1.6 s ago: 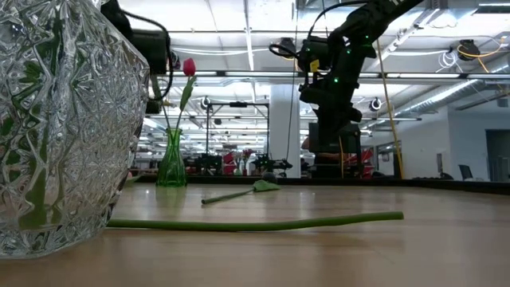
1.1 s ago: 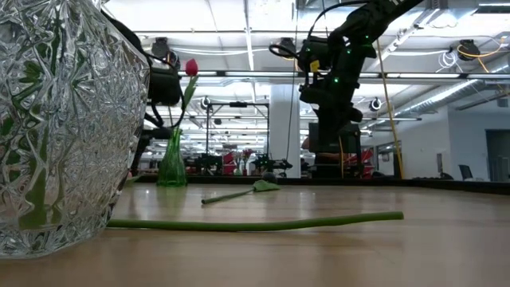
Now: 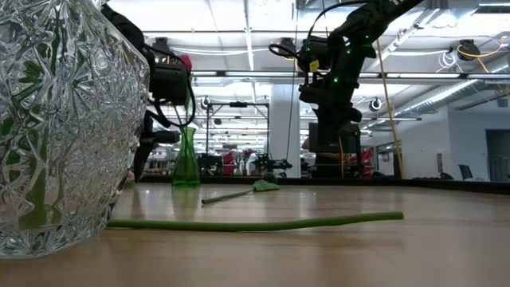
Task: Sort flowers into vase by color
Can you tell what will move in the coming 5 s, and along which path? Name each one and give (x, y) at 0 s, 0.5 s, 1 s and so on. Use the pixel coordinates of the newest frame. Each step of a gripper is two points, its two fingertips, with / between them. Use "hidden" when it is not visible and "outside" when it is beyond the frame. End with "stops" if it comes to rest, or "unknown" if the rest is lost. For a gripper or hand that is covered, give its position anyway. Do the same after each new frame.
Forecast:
black tulip: (172, 107) (173, 107) (173, 107) (173, 107) (173, 107) (173, 107) (173, 107) (173, 107) (173, 107) (173, 107) (191, 102)
pink tulip: (121, 183) (121, 183) (124, 183) (124, 183) (120, 183) (117, 183) (117, 183) (117, 183) (116, 180) hidden (150, 25)
robot's left gripper: (118, 183)/(136, 183) (119, 182)/(137, 182) (124, 168)/(143, 167) (125, 170)/(142, 168) (121, 193)/(140, 193) (119, 179)/(138, 179) (109, 184)/(128, 185) (110, 200)/(124, 201) (95, 192)/(95, 192) (84, 128)/(84, 128) (138, 49)/(138, 49)

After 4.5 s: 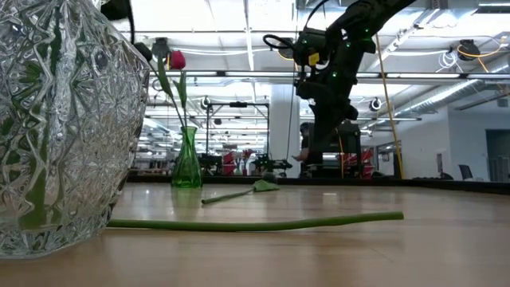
black tulip: (173, 107) (191, 102) (200, 103) stops
pink tulip: hidden (150, 25) (143, 7) (137, 4) (142, 7) (149, 10) (124, 5) hidden hidden hidden hidden
robot's left gripper: (84, 128)/(84, 128) (138, 49)/(138, 49) (140, 23)/(140, 23) (147, 3)/(147, 3) outside outside outside outside outside outside outside
robot's right gripper: (316, 143)/(317, 143) (327, 145)/(328, 146) (323, 142)/(324, 142) (329, 140)/(330, 141) (357, 138)/(358, 139) (366, 135)/(367, 135) (329, 142)/(330, 143) (364, 73)/(364, 75) (368, 75)/(368, 77) (360, 77)/(361, 79) (359, 77)/(359, 80)

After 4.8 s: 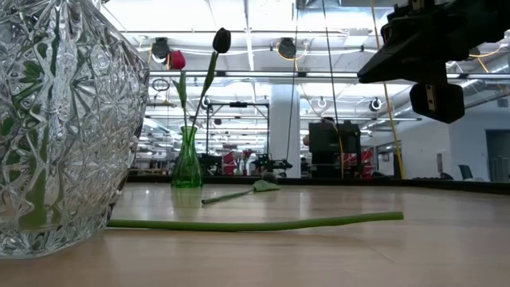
pink tulip: hidden (49, 28) (47, 41) (44, 58) (42, 74) (41, 84) stops
robot's left gripper: outside outside outside outside outside outside (81, 2)/outside outside (74, 9)/outside (72, 8)/outside (79, 13)/outside
robot's right gripper: (359, 77)/(359, 80) (359, 77)/(359, 80) (359, 78)/(359, 80) (359, 77)/(359, 80) (358, 77)/(359, 80) (348, 74)/(349, 77) (323, 72)/(323, 74) (248, 67)/(249, 67) (255, 134)/(256, 134) (262, 164)/(266, 165) (252, 166)/(269, 170)

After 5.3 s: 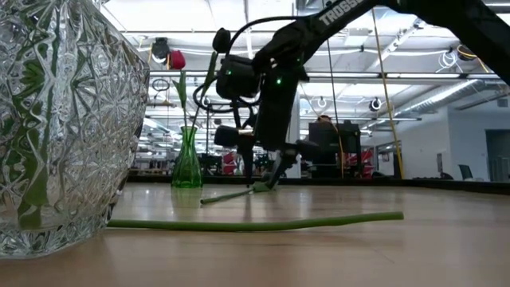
black tulip: (246, 190) (261, 189) (269, 166) (268, 109) (267, 52) (255, 21) (226, 30) (198, 38) (209, 36) (217, 36) (207, 48)
robot's left gripper: (79, 13)/outside (82, 16)/outside (82, 16)/outside (82, 16)/outside (98, 27)/(83, 9) (107, 39)/(99, 26) stops
robot's right gripper: (250, 186)/(269, 189) (263, 202)/(270, 203) (273, 177)/(273, 177) (314, 88)/(314, 88) (287, 15)/(287, 15) outside (191, 9)/(191, 9) (201, 12)/(201, 12) outside (218, 13)/(218, 13) (206, 24)/(206, 24)

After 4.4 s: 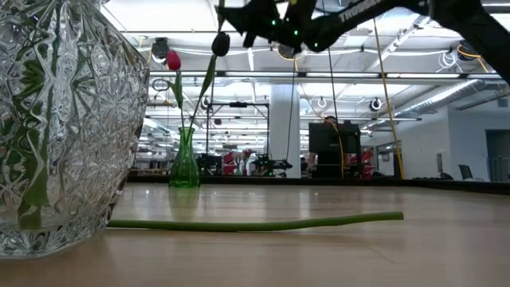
black tulip: (218, 33) (209, 45) (200, 57) (197, 70) (195, 83) (189, 108) stops
robot's left gripper: (107, 39)/(100, 26) (107, 39)/(100, 27) (107, 40)/(101, 28) (107, 40)/(101, 28) (107, 40)/(101, 28) (107, 43)/(101, 31) (107, 41)/(101, 30) (107, 42)/(101, 30) (102, 27)/(90, 11) (99, 26)/(84, 8) (100, 35)/(86, 19)
robot's right gripper: (219, 7)/(219, 7) (208, 23)/(208, 23) (202, 28)/(202, 28) (197, 35)/(197, 35) (191, 56)/(191, 56) (192, 55)/(193, 59) (215, 49)/(217, 52) (282, 58)/(282, 59) (306, 45)/(306, 45) (293, 65)/(294, 67) (269, 84)/(271, 98)

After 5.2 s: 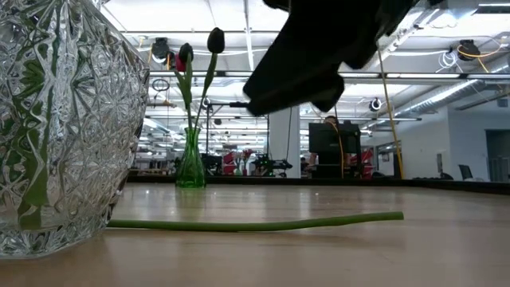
red tulip: (199, 223) (199, 222) (199, 220) (229, 207) (304, 177) (306, 159) (307, 142) (312, 164) (255, 110) (245, 61) (237, 29)
robot's left gripper: (99, 38)/(87, 23) (100, 38)/(87, 23) (99, 41)/(86, 26) (99, 41)/(86, 26) (100, 43)/(87, 28) (114, 37)/(98, 20) (133, 61)/(125, 48) (137, 82)/(131, 73) stops
robot's right gripper: (250, 91)/(252, 106) (164, 165)/(179, 175) (213, 263)/(215, 261) (228, 238)/(228, 238) (319, 174)/(319, 174) (329, 133)/(329, 133) (319, 140)/(319, 140) (338, 157)/(338, 157) (275, 114)/(275, 114) (264, 61)/(264, 61) (239, 34)/(239, 34)

